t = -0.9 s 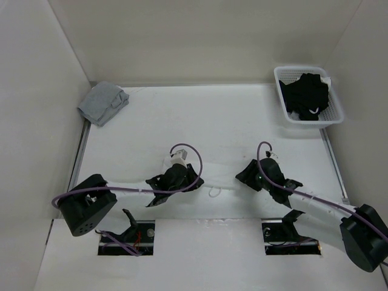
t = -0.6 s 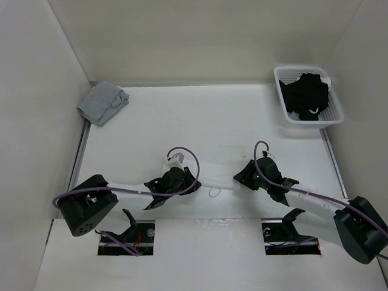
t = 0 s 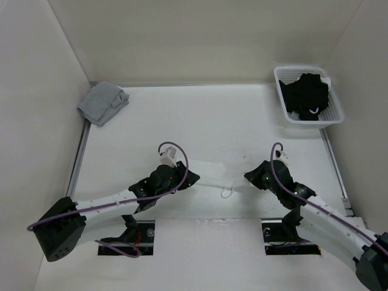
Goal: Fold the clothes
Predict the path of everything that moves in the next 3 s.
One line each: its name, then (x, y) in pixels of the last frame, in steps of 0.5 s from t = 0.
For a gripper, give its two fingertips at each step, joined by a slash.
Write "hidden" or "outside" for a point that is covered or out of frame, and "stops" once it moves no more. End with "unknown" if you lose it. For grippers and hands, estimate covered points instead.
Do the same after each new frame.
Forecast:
white tank top: (210, 175) (201, 172) (195, 170) stops
robot's left gripper: (196, 177)/(199, 176) (180, 164)/(182, 163) (166, 161)/(169, 160) (170, 161)/(173, 159) (169, 161)/(178, 158) (150, 161)/(160, 156) (150, 167)/(161, 162)
robot's right gripper: (245, 174)/(245, 174) (221, 161)/(221, 161) (187, 159)/(188, 159) (187, 160)/(190, 160) (237, 156)/(237, 156) (242, 144)/(248, 147) (238, 146)/(247, 150)

